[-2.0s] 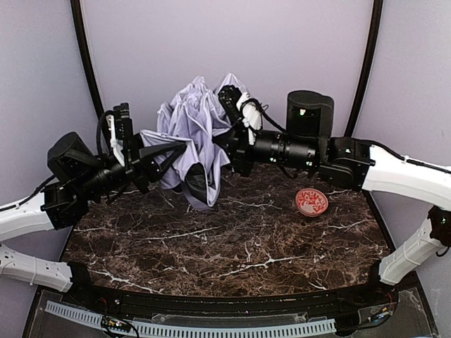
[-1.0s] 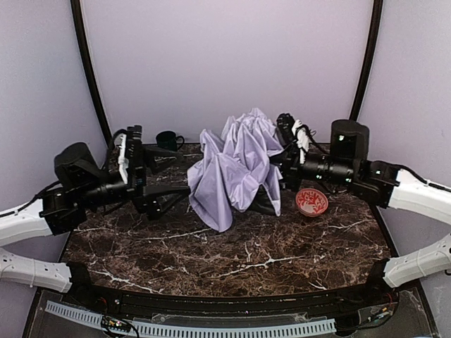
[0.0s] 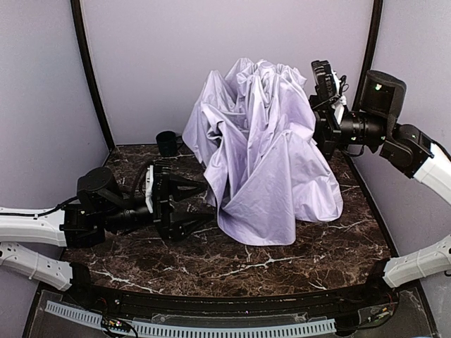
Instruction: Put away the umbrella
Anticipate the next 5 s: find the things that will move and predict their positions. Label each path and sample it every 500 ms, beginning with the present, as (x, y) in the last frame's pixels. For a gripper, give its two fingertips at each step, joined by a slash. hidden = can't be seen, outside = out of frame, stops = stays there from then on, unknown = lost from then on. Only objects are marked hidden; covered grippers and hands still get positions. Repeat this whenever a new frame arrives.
lavender folding umbrella: (262, 152) (264, 153) (264, 130) (247, 111) (238, 102) (229, 93) (225, 91) (223, 88) (225, 85) (225, 86) (224, 89)
robot's left gripper: (206, 185)/(212, 214) (204, 170)/(215, 191) (200, 176)/(200, 176) (191, 204)/(191, 204) (154, 162)/(167, 180) (168, 165)/(178, 178) (175, 134)/(192, 157) (175, 111)/(187, 128) (180, 136)/(189, 155) (175, 133)/(183, 157) (173, 126)/(183, 143)
robot's right gripper: (269, 125)/(269, 122) (272, 126)/(271, 123) (277, 103)/(278, 101) (261, 108)/(263, 107) (253, 100)/(254, 99) (252, 90)/(254, 90) (251, 83)/(253, 83) (245, 87)/(246, 87) (248, 82)/(249, 82) (245, 81)/(246, 81) (244, 82)/(245, 82)

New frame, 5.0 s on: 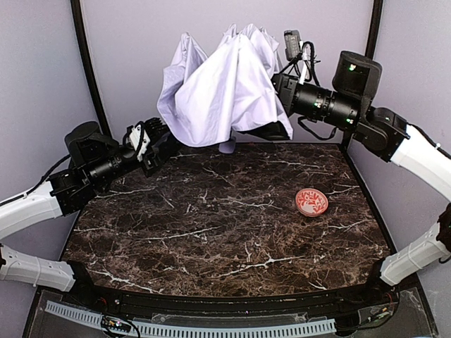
lavender folding umbrella: (224, 89) (231, 90) (238, 92) (244, 96) (249, 118) (248, 121) (235, 174) (226, 225) (224, 240) stops
robot's left gripper: (173, 126)/(183, 144) (174, 126)/(180, 135) (176, 157)/(176, 157) (181, 194)/(184, 210) (160, 191)/(163, 221) (169, 190)/(176, 214) (167, 186)/(175, 210) (189, 236)/(189, 262) (210, 264)/(205, 284) (213, 261)/(210, 275) (223, 264)/(216, 290)
robot's right gripper: (243, 82)/(245, 82) (239, 84)/(240, 84) (256, 76)/(258, 76) (260, 86)/(262, 85) (260, 101)/(261, 100) (272, 100)/(273, 99) (256, 123)/(258, 121) (228, 229)/(229, 228) (212, 241)/(216, 227) (220, 181)/(229, 169) (217, 233)/(226, 227)

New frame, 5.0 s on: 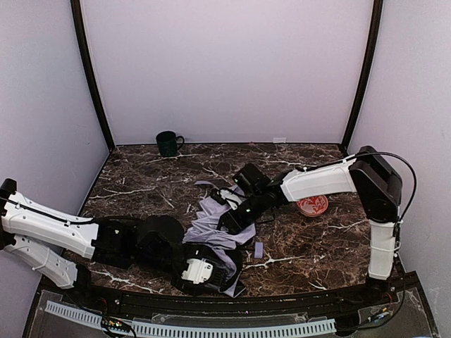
lavender folding umbrella: (221, 239) (221, 243) (220, 251) (217, 252) (215, 248) (215, 248) (215, 248) (215, 241) (208, 223) stops
robot's left gripper: (223, 264)/(216, 290) (243, 270)/(240, 283) (241, 230)/(241, 230) (210, 228)/(210, 228) (208, 235)/(208, 235) (211, 235)/(211, 235) (211, 233)/(211, 233) (195, 188)/(211, 216) (179, 202)/(194, 240) (176, 205)/(193, 246) (152, 161)/(167, 175)
robot's right gripper: (217, 233)/(226, 227) (212, 235)/(219, 231) (212, 243)/(216, 239) (217, 247)/(220, 244) (235, 221)/(245, 217) (221, 246)/(234, 232) (226, 261)/(226, 261) (220, 243)/(220, 243) (211, 220)/(211, 219) (209, 221)/(209, 221) (211, 235)/(211, 235)

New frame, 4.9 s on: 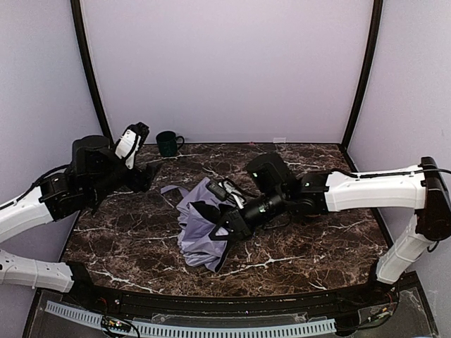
robot's left gripper: (140, 151)/(161, 166) (185, 208)/(190, 226) (199, 227)/(205, 249) (207, 228)/(207, 228) (206, 206)/(206, 206) (198, 218)/(198, 218) (200, 221)/(200, 221) (205, 213)/(205, 213) (229, 217)/(229, 217) (206, 215)/(206, 215) (204, 222)/(204, 223)
robot's right gripper: (211, 237)/(211, 237) (200, 201)/(201, 201) (193, 201)/(193, 201) (206, 183)/(214, 182) (209, 227)/(212, 226) (214, 231)/(215, 230) (239, 220)/(244, 219) (233, 232)/(236, 232) (215, 232)/(215, 232) (222, 242)/(222, 242) (230, 221)/(238, 219)

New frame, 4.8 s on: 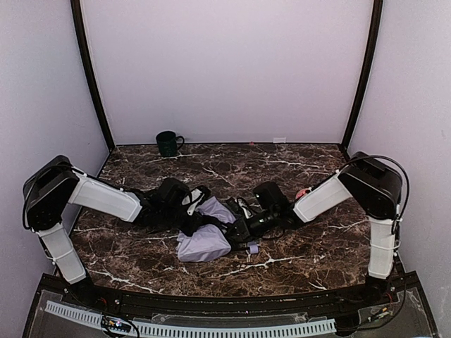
lavender folding umbrella: (211, 232) (211, 234) (211, 235) (211, 236) (211, 238) (213, 240) (214, 245) (216, 249) (221, 250) (227, 250) (229, 250)
robot's left gripper: (202, 223)/(203, 223) (204, 222)/(204, 222) (204, 222)/(204, 222) (204, 222)/(205, 222) (173, 174)/(197, 184) (169, 186)/(182, 212) (201, 243)/(198, 275) (204, 251)/(202, 277) (213, 262)/(212, 277) (215, 263)/(214, 275) (216, 263)/(215, 273)
robot's right gripper: (224, 239)/(226, 239) (206, 243)/(216, 218) (205, 260)/(203, 229) (204, 253)/(204, 239) (204, 259)/(206, 251) (205, 262)/(206, 257) (207, 266)/(208, 264) (210, 270)/(211, 268) (222, 259)/(227, 256) (244, 223)/(252, 216) (241, 261)/(245, 237)

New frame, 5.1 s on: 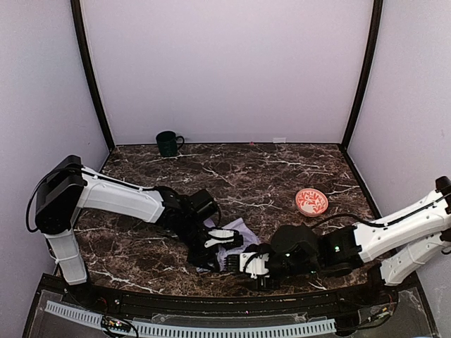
lavender folding umbrella: (229, 250) (229, 250) (228, 250) (227, 250) (224, 252) (218, 251) (218, 252) (223, 256) (227, 260) stops
robot's left gripper: (215, 264)/(215, 273) (215, 264)/(215, 273) (215, 265)/(215, 273) (200, 246)/(206, 265) (173, 202)/(187, 221) (191, 240)/(191, 272) (203, 250)/(201, 270) (205, 263)/(204, 271) (214, 267)/(214, 275) (214, 270)/(214, 275) (213, 274)/(213, 279)
robot's right gripper: (236, 282)/(237, 258) (230, 277)/(227, 252) (232, 265)/(230, 251) (228, 263)/(228, 256) (225, 265)/(225, 258) (218, 263)/(219, 258) (216, 263)/(216, 260) (233, 242)/(239, 237) (249, 228)/(256, 211) (220, 285)/(221, 258) (229, 275)/(229, 256)

